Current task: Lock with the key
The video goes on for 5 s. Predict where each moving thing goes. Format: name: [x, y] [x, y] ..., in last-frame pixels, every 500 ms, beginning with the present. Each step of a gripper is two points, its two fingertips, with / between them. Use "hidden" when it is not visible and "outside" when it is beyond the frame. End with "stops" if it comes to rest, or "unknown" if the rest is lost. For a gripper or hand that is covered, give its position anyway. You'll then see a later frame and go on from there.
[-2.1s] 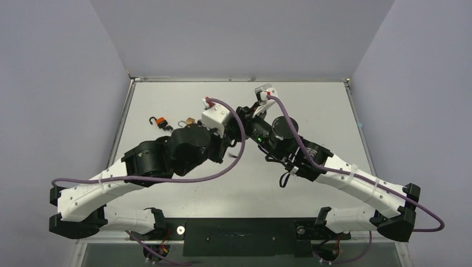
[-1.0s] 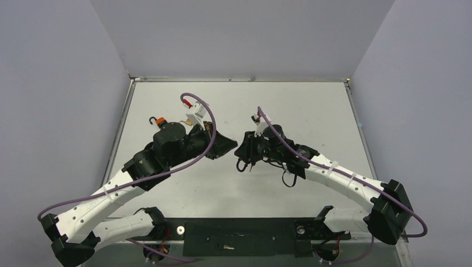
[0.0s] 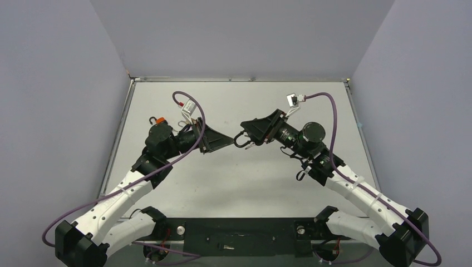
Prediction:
robot's left gripper: [233, 141]/[234, 140] [234, 138]/[234, 137] [235, 139]/[236, 137] [236, 140]/[237, 139] [236, 144]/[238, 144] [239, 140]/[240, 140] [241, 137]/[241, 137] [239, 132]/[240, 132] [238, 126]/[238, 126] [238, 124]/[238, 124] [237, 123]/[237, 123]
robot's right gripper: [242, 124]/[243, 125] [241, 120]/[243, 120] [242, 119]/[244, 120] [243, 121]/[245, 122] [242, 123]/[244, 123] [241, 125]/[243, 125] [242, 122]/[244, 122] [245, 120]/[252, 117] [254, 126]/[258, 119] [245, 139]/[248, 129] [247, 134]/[248, 132]

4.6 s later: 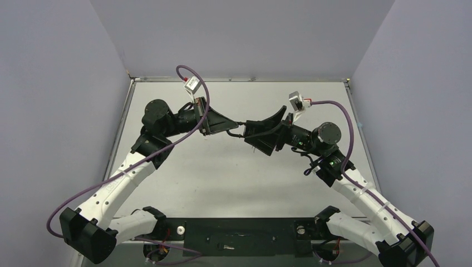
black padlock: [245, 131] [245, 131] [245, 132] [245, 130] [245, 128] [244, 127] [243, 126] [245, 122] [248, 118] [249, 113] [250, 107]
key bunch on ring: [255, 148] [256, 149] [258, 151] [258, 150] [257, 149] [256, 148] [254, 147] [254, 143] [254, 137] [251, 132] [249, 126]
robot's left gripper: [238, 124]/[238, 124] [237, 123]/[237, 123] [233, 125]/[234, 125] [231, 127]/[232, 127] [231, 126]/[231, 126] [233, 123]/[233, 123] [235, 126]/[235, 126] [236, 125]/[236, 125] [239, 120]/[239, 120] [241, 118]/[241, 118] [245, 113]/[245, 113]
robot's right gripper: [246, 138]/[248, 129] [247, 134]/[248, 132] [247, 136]/[248, 134] [248, 135]/[249, 133] [246, 133]/[247, 132] [241, 131]/[243, 130] [238, 128]/[241, 126] [238, 128]/[241, 126] [237, 119]/[241, 118] [234, 112]/[238, 111] [236, 106]/[240, 105]

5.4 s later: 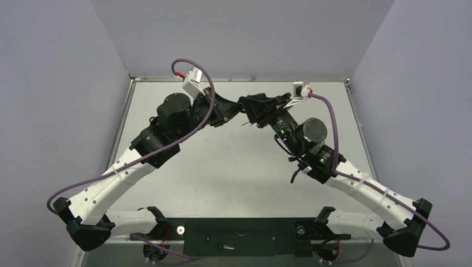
black padlock: [252, 104] [248, 95] [258, 85] [244, 100] [233, 125] [231, 133] [236, 126] [239, 121] stops
key bunch on ring: [249, 122] [246, 110] [276, 77] [260, 89] [237, 129] [221, 143] hidden hidden hidden hidden hidden
robot's left gripper: [245, 107]/[246, 107] [240, 98]/[240, 98] [249, 94]/[249, 94] [234, 117]/[234, 117] [231, 137]/[232, 137] [230, 130]/[230, 130] [232, 122]/[232, 122] [231, 112]/[231, 112] [233, 111]/[233, 111] [234, 111]/[233, 112] [230, 113]/[229, 113]
robot's right gripper: [237, 102]/[241, 101] [230, 93]/[234, 92] [229, 87]/[231, 85] [219, 111]/[224, 107] [235, 137]/[247, 133] [239, 148]/[248, 142] [249, 130]/[246, 123] [248, 137]/[240, 124] [246, 130]/[238, 117] [244, 132]/[236, 121] [246, 129]/[243, 126]

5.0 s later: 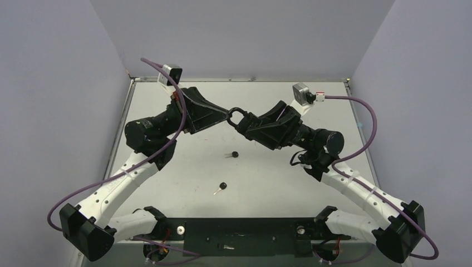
black padlock: [243, 122] [242, 134] [243, 145] [242, 148] [239, 149] [237, 151] [235, 149] [233, 142] [232, 137] stops
black-headed key: [232, 155] hidden hidden hidden [220, 140] stops
robot's left gripper: [229, 114]/[228, 114] [228, 130]/[228, 131] [226, 138]/[228, 139] [225, 140]/[227, 142] [228, 143]/[229, 144] [229, 147]/[229, 147] [228, 144]/[228, 144] [224, 139]/[224, 139] [225, 137]/[225, 137] [226, 136]/[227, 136] [219, 136]/[220, 136]
robot's right gripper: [246, 130]/[243, 126] [245, 143]/[246, 141] [246, 153]/[248, 151] [245, 154]/[247, 152] [242, 156]/[243, 154] [240, 159]/[242, 157] [234, 158]/[236, 155] [232, 146]/[234, 143] [229, 140]/[232, 138] [228, 137]/[233, 135] [229, 135]/[232, 132]

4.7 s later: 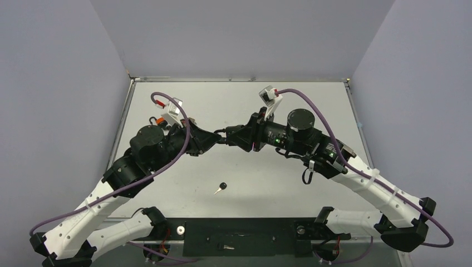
black padlock: [230, 136] [233, 140] [230, 139] [231, 131] [234, 122] [236, 119] [238, 124] [234, 136] [231, 140] stops
key bunch on ring: hidden [258, 148] [241, 150] hidden hidden [251, 143] hidden hidden hidden [247, 157] [246, 157]
robot's left gripper: [221, 136]/[221, 136] [220, 138]/[220, 138] [219, 134]/[219, 134] [222, 119]/[222, 119] [225, 108]/[225, 108] [224, 106]/[225, 106] [224, 112]/[224, 112] [219, 130]/[220, 130] stops
robot's right gripper: [228, 136]/[231, 134] [230, 133]/[234, 130] [234, 137]/[240, 131] [244, 130]/[246, 119] [233, 141]/[234, 125] [235, 133]/[235, 128] [242, 133]/[242, 129] [239, 146]/[241, 143] [235, 150]/[237, 147] [233, 149]/[236, 146] [230, 149]/[233, 147]

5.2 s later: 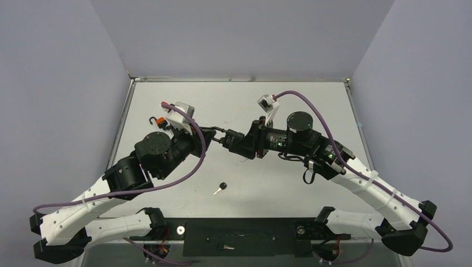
black padlock: [227, 138] [228, 140] [230, 143] [233, 145] [236, 145] [242, 144] [242, 139] [242, 133] [241, 127] [241, 118] [237, 106]
key bunch on ring: [245, 157] [250, 160] [249, 161] [249, 163] hidden [259, 158] [261, 154] [255, 150] [254, 145] [256, 136] [254, 125]
robot's left gripper: [217, 132]/[218, 132] [220, 135]/[221, 135] [222, 138]/[222, 139] [224, 142]/[225, 142] [229, 141]/[230, 141] [235, 142]/[236, 143] [237, 136]/[237, 136] [237, 131]/[237, 131] [236, 126]/[237, 126] [238, 116]/[239, 116] [229, 101]/[229, 101]
robot's right gripper: [229, 148]/[232, 146] [229, 150]/[233, 148] [231, 152]/[235, 150] [233, 155]/[238, 153] [235, 152]/[239, 150] [234, 147]/[238, 145] [234, 141]/[238, 139] [233, 135]/[237, 134] [232, 130]/[236, 129] [233, 120]/[237, 119] [225, 103]/[229, 102]

